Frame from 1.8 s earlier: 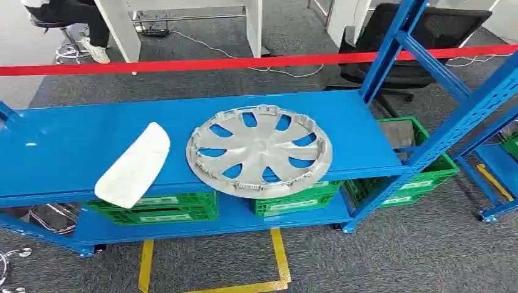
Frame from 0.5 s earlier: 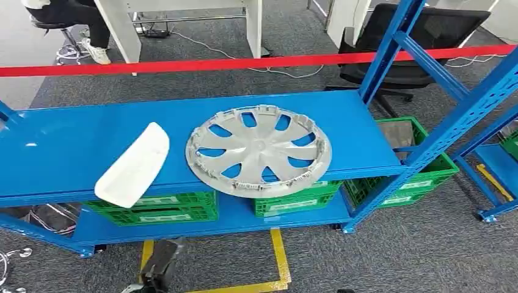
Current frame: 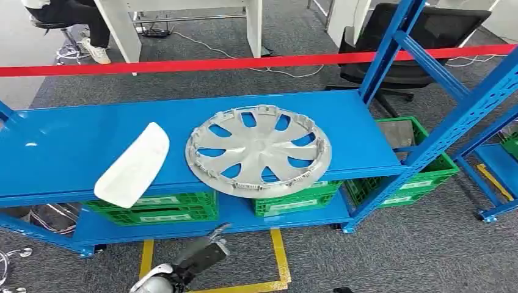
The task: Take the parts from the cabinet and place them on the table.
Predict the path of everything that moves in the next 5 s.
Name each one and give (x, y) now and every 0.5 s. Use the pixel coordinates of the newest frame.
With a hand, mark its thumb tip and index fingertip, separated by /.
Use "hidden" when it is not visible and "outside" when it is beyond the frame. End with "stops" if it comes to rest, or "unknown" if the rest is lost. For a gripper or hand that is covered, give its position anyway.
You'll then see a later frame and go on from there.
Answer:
left robot hand: (225, 242)/(230, 224) (266, 255)/(275, 223) (255, 241)/(268, 191) (249, 244)/(223, 177) (210, 235)/(150, 192) (171, 230)/(112, 193) (164, 236)/(115, 199) (176, 233)/(131, 195) (192, 240)/(145, 198) (181, 238)/(134, 198) (144, 227)/(97, 191)

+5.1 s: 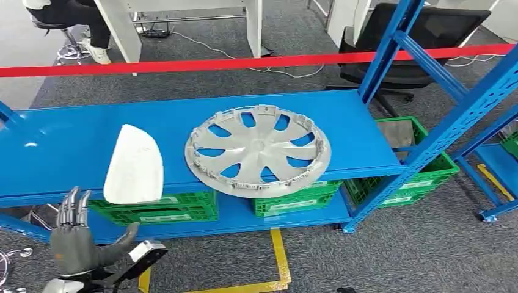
white mirror cover: (135, 168) (135, 168) (135, 168) (135, 168) (135, 168) (135, 168) (135, 168) (135, 168) (119, 165) (105, 164) (82, 149)
left robot hand: (136, 224)/(89, 189) (127, 224)/(82, 191) (129, 218)/(87, 185) (155, 206)/(124, 171) (175, 199)/(155, 163) (180, 200)/(161, 163) (174, 205)/(152, 169) (160, 203)/(150, 181) (139, 189)/(131, 181) (126, 182)/(113, 177) (109, 175)/(94, 172)

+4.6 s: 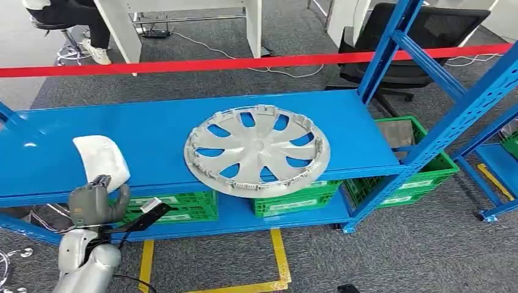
white mirror cover: (103, 163) (76, 145) (50, 127) (39, 117) (50, 121) (53, 129) (45, 141) (42, 145) (42, 146) (49, 142) (48, 143)
left robot hand: (124, 181)/(109, 176) (105, 174)/(90, 171) (86, 166)/(71, 165) (79, 162)/(65, 161) (90, 163)/(81, 162) (92, 167)/(84, 165) (82, 176)/(74, 173) (78, 179)/(70, 177) (79, 179)/(70, 177) (86, 177)/(77, 174) (85, 178)/(76, 174)

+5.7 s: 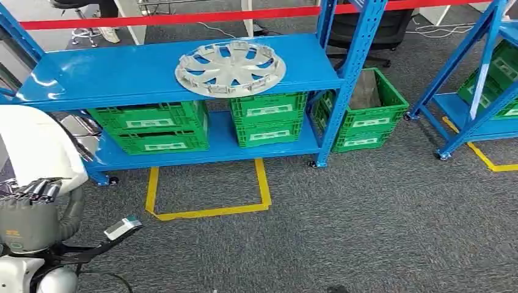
white mirror cover: (40, 149) (39, 152) (37, 154) (37, 155) (36, 156) (34, 158) (33, 161) stops
left robot hand: (76, 181)/(65, 179) (75, 183)/(63, 181) (73, 185)/(60, 182) (72, 185)/(60, 183) (71, 186)/(59, 183) (69, 186)/(56, 184) (69, 187)/(55, 186) stops

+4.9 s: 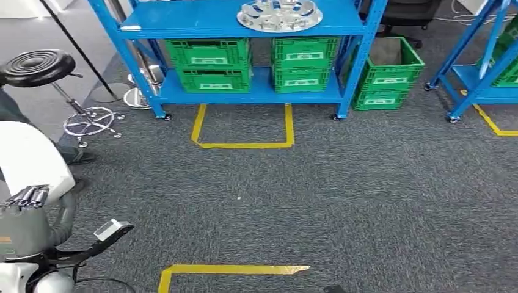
white mirror cover: (30, 162) (31, 159) (45, 151) (63, 146) (72, 143) (80, 141) (85, 141) (92, 142) (106, 142) stops
left robot hand: (66, 188)/(52, 185) (67, 185)/(53, 183) (81, 178)/(66, 176) (96, 174)/(81, 172) (104, 172)/(90, 169) (110, 170)/(96, 166) (115, 170)/(102, 166) (120, 171)/(108, 167) (131, 170)/(120, 165) stops

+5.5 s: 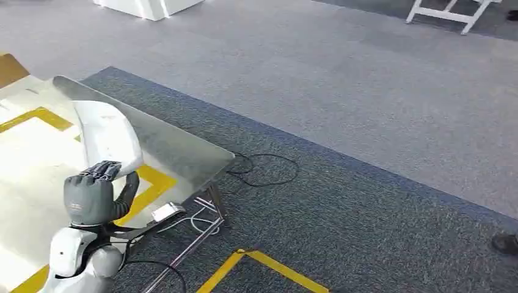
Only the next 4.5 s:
white mirror cover: (108, 140) (109, 138) (105, 138) (108, 137) (104, 136) (106, 135) (104, 136) (103, 148) (111, 155) (123, 157)
left robot hand: (132, 168)/(121, 163) (134, 166)/(122, 162) (130, 166)/(119, 162) (133, 165)/(122, 160) (129, 164)/(119, 160) (131, 163)/(121, 159) (129, 164)/(118, 160) (126, 168)/(121, 162) (132, 177)/(125, 163) (142, 187)/(128, 157)

